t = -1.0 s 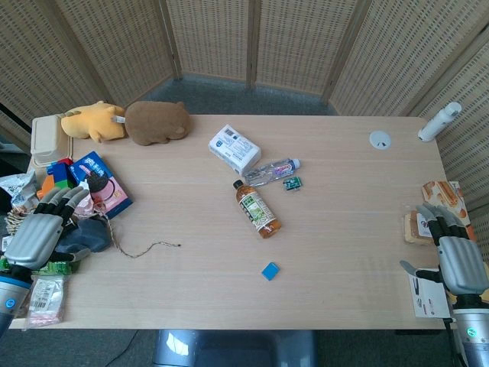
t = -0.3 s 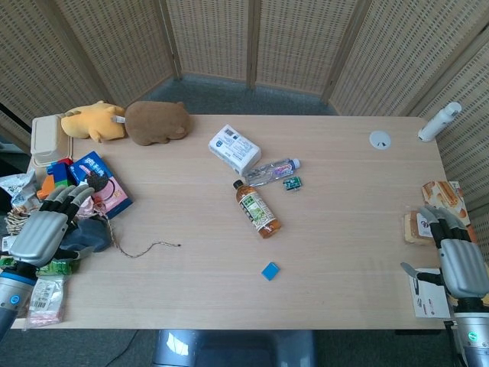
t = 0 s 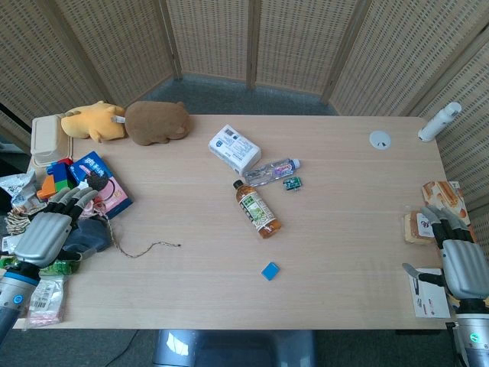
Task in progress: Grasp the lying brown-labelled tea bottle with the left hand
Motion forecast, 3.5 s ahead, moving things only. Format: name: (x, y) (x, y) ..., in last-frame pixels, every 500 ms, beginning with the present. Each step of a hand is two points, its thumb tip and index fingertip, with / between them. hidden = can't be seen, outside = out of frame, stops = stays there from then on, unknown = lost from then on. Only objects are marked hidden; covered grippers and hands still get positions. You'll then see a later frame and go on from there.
brown tea bottle: (258, 209) (258, 209) (258, 209) (258, 209) (258, 209) (257, 211) (250, 214) (235, 209)
left robot hand: (96, 251)/(98, 192) (122, 252)/(133, 197) (159, 244)/(180, 196) (205, 236)/(232, 194) (238, 233)/(268, 196) (253, 233)/(282, 201) (250, 232)/(268, 207) (240, 225)/(255, 200)
right robot hand: (403, 264)/(421, 207) (409, 267)/(429, 211) (416, 270)/(438, 214) (437, 274)/(465, 220) (464, 283)/(487, 229) (481, 291)/(487, 238) outside (478, 291)/(487, 238)

